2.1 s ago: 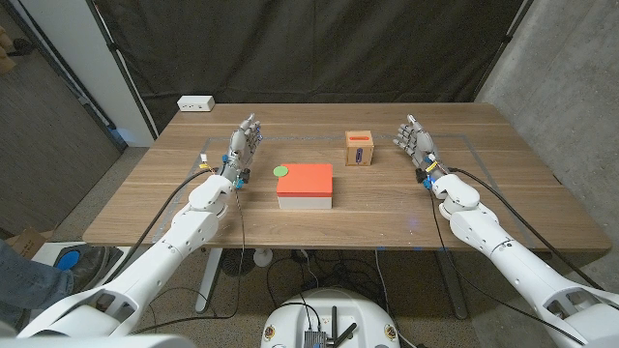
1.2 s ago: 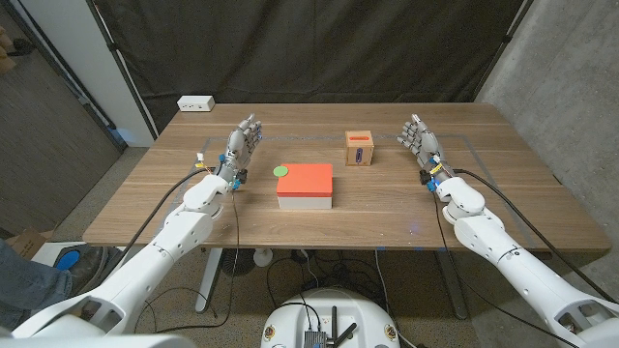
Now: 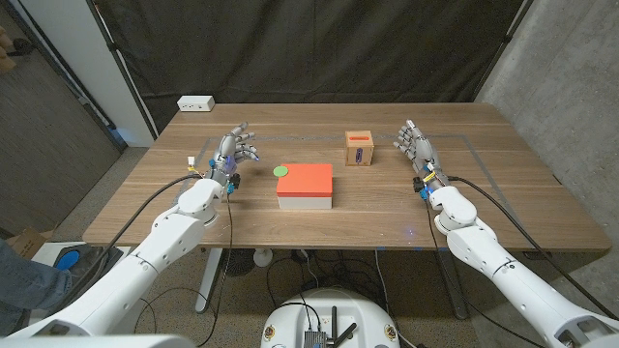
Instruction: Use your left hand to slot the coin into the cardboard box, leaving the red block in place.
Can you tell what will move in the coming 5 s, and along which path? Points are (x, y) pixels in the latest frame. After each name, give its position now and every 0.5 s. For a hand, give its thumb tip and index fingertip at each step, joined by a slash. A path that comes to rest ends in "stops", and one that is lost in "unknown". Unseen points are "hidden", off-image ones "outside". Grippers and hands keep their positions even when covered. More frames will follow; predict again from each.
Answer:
left robot hand: (246, 124)/(253, 134) (248, 131)/(254, 142) (251, 147)/(251, 151) (256, 161)/(254, 159) (255, 166)/(254, 162) (254, 171)/(253, 165) (263, 173)/(262, 164) (269, 173)/(268, 165) (275, 174)/(274, 167) stops
right robot hand: (408, 121)/(402, 128) (409, 122)/(404, 129) (411, 127)/(406, 132) (415, 130)/(409, 136) (422, 133)/(416, 139) (429, 136)/(423, 142) (433, 136)/(426, 143) (436, 138)/(427, 145) stops

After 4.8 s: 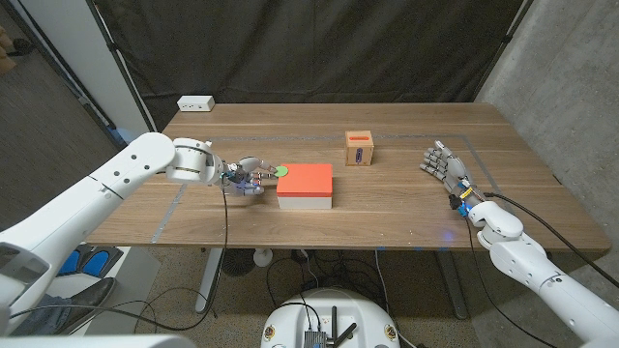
green coin: (280, 171) (280, 171) (280, 171) (280, 171) (280, 171) (279, 170) (277, 165) (277, 154) (283, 140) (290, 126) (299, 114)
left robot hand: (277, 175)/(277, 170) (278, 175)/(278, 170) (277, 174)/(277, 170) (277, 174)/(277, 170) (276, 174)/(276, 170) (274, 173)/(275, 169) (272, 167)/(273, 163) (272, 155)/(273, 152) (279, 141)/(279, 138) (286, 126)/(285, 124) (294, 112)/(293, 111)

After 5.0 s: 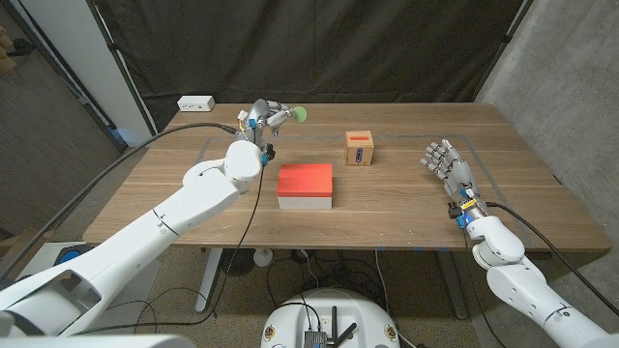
green coin: (299, 114) (313, 109) (325, 105) (336, 104) (345, 106) (351, 111) (355, 118) (356, 125) (356, 129) stops
left robot hand: (294, 112)/(293, 111) (308, 107)/(309, 105) (321, 103)/(321, 101) (334, 102)/(332, 99) (346, 103)/(343, 99) (353, 107)/(350, 104) (357, 113)/(354, 111) (358, 119)/(355, 117) (358, 124)/(355, 121) stops

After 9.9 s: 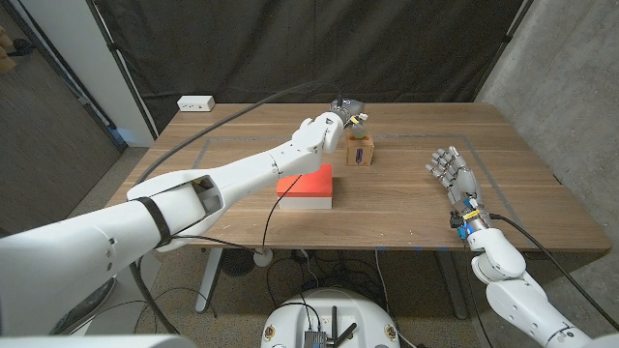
left robot hand: (359, 128)/(356, 125) (360, 130)/(357, 127) (361, 132)/(358, 129) (362, 135)/(359, 132) (362, 136)/(360, 132) (362, 137)/(360, 131) (363, 132)/(359, 125) (359, 128)/(354, 120) (352, 128)/(347, 118) (342, 128)/(333, 111) (332, 126)/(317, 104)

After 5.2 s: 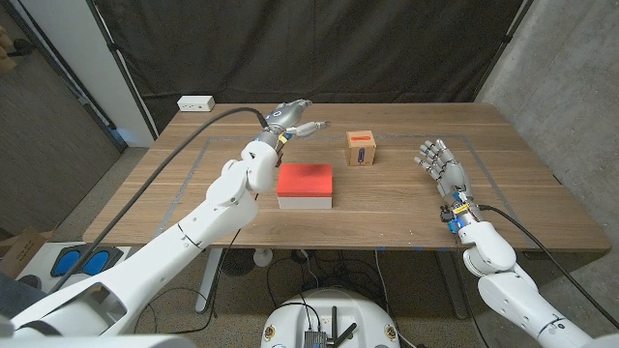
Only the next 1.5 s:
left robot hand: (329, 124)/(310, 102) (311, 121)/(294, 109) (289, 118)/(283, 114) (280, 127)/(280, 132)
right robot hand: (439, 141)/(427, 142) (429, 138)/(417, 140) (422, 138)/(411, 140) (421, 141)/(409, 143)

